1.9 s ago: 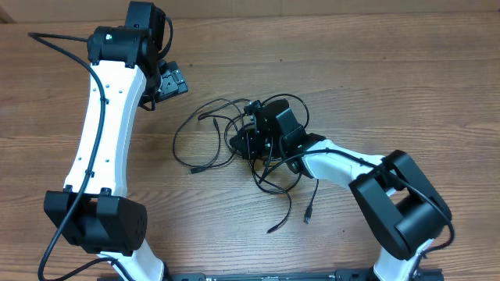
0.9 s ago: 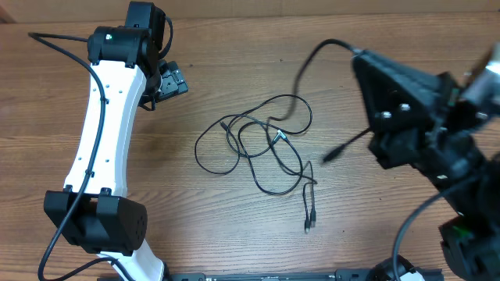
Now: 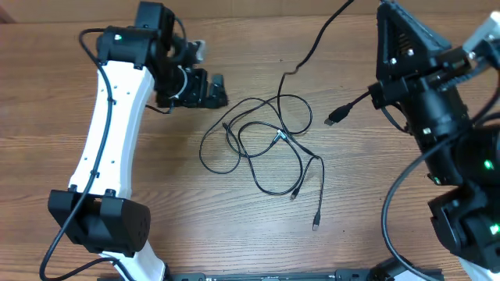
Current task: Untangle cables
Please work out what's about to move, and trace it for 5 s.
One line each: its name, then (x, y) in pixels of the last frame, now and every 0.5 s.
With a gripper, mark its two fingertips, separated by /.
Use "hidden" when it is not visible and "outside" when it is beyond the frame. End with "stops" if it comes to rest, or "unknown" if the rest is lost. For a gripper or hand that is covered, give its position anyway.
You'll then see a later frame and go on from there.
thick black USB cable: (335, 78) (333, 77) (339, 79) (342, 80) (339, 80) (293, 61) (243, 68) (218, 73) (234, 96) (238, 123) (232, 116)
thin black USB cable: (255, 147) (255, 147) (255, 147) (255, 147) (255, 145) (220, 114) (219, 110) (218, 110) (222, 119) (220, 133) (220, 139)
robot's left gripper: (191, 102)/(228, 102) (250, 86)/(269, 112) (266, 68)/(282, 101) (298, 88)/(306, 112) (298, 94)/(298, 94) (232, 24)/(233, 24) (202, 4)/(202, 5) (189, 14)/(190, 14) (229, 32)/(229, 32) (245, 45)/(245, 46) (240, 35)/(240, 35)
robot's right gripper: (385, 9)/(385, 9) (374, 10)/(374, 10) (396, 10)/(396, 10) (401, 10)/(401, 10) (394, 14)/(394, 14) (379, 28)/(400, 43) (314, 45)/(349, 62) (265, 75)/(297, 63) (253, 80)/(282, 65) (237, 99)/(261, 87) (237, 126)/(269, 120)

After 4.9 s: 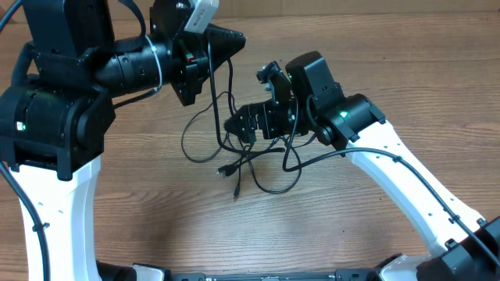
thick black USB cable: (234, 125) (223, 81) (173, 57) (173, 72) (184, 83) (204, 92) (234, 94) (281, 84) (356, 75) (433, 110) (471, 140)
thin black USB cable: (216, 138) (237, 141) (259, 140) stops
robot's left gripper: (242, 40)/(242, 40) outside (136, 5)/(137, 5) (135, 35)/(136, 35) (154, 60)/(154, 60) (175, 62)/(175, 62) (176, 63)/(176, 63) (165, 89)/(196, 48) (155, 91)/(191, 56) stops
robot's right gripper: (230, 126)/(260, 120) (289, 118)/(327, 121) (289, 99)/(324, 104) (250, 76)/(265, 57) (227, 106)/(230, 69) (205, 119)/(218, 85) (215, 100)/(216, 100) (241, 81)/(241, 81) (372, 36)/(372, 36) outside outside

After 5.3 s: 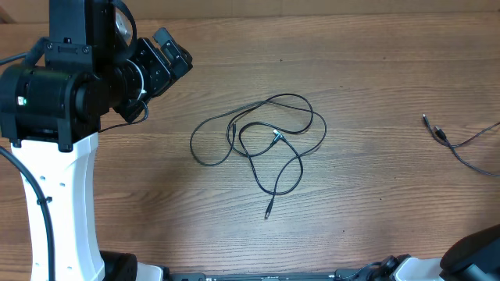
robot's right gripper: outside (441, 67)/(468, 88) (324, 84)/(353, 85) (317, 122)/(335, 124) (309, 125)/(332, 127) stops

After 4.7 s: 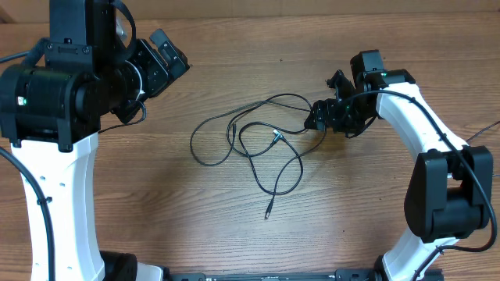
thin black USB cable: (259, 140) (259, 140) (259, 140) (259, 140) (259, 140) (259, 140) (259, 140) (257, 138) (272, 94) (308, 48) (336, 28)
black cable with white tag: (269, 139) (269, 139) (269, 139) (269, 139) (269, 139) (269, 139) (269, 139) (269, 139) (270, 138) (277, 131) (291, 123)
robot's right gripper: (308, 125)/(332, 128) (308, 125)/(332, 128) (308, 125)/(332, 128) (308, 125)/(332, 128) (308, 125)/(332, 128) (308, 125)/(332, 128) (306, 126)/(328, 126) (312, 134)/(312, 134) (320, 47)/(320, 47) outside outside

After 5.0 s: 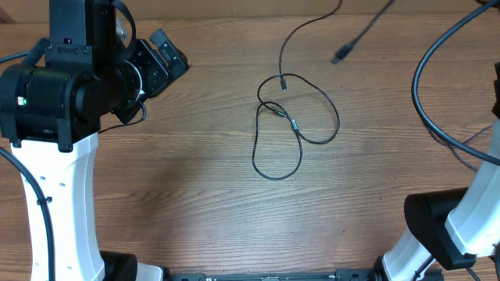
thin black USB cable: (336, 28) (387, 37) (418, 51) (444, 64) (454, 84) (461, 105) (467, 107) stops
robot's right gripper: outside outside outside outside outside outside (472, 16)/outside (364, 34)/(395, 38) (334, 68)/(364, 69) (332, 99)/(361, 102) (322, 119)/(352, 126)

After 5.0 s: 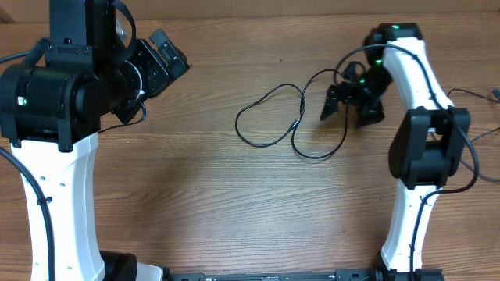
black cable with white tag: (297, 116) (297, 116) (297, 116) (297, 116) (297, 116) (280, 112) (286, 69) (327, 61) (376, 67) (420, 81) (428, 95)
robot's right gripper: (322, 119)/(352, 126) (315, 123)/(348, 128) (313, 106)/(348, 115) (312, 144)/(337, 162) (316, 148)/(331, 159) (308, 149)/(308, 149) (305, 38)/(305, 38) outside outside outside outside

